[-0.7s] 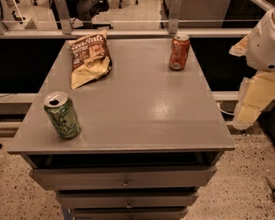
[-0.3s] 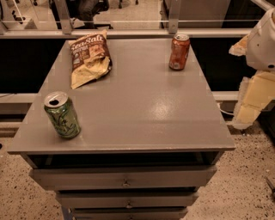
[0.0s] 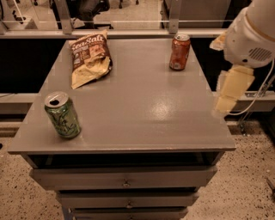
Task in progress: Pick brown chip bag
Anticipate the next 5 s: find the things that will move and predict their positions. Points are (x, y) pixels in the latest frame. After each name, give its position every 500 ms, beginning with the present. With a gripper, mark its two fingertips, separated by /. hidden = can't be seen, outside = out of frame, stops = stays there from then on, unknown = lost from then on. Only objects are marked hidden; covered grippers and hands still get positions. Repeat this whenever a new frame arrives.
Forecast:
brown chip bag: (89, 58) (89, 58) (89, 58) (89, 58) (89, 58) (89, 58) (89, 58) (89, 58) (89, 58) (89, 57) (91, 50)
robot gripper: (218, 116)/(211, 46) (172, 98)/(170, 36) (156, 90)/(154, 31) (148, 84)/(145, 26) (128, 73)/(123, 15) (112, 68)/(110, 15) (101, 72)/(102, 23) (96, 76)/(100, 31) (95, 76)/(99, 36) (94, 75)/(98, 44) (96, 67)/(100, 45)

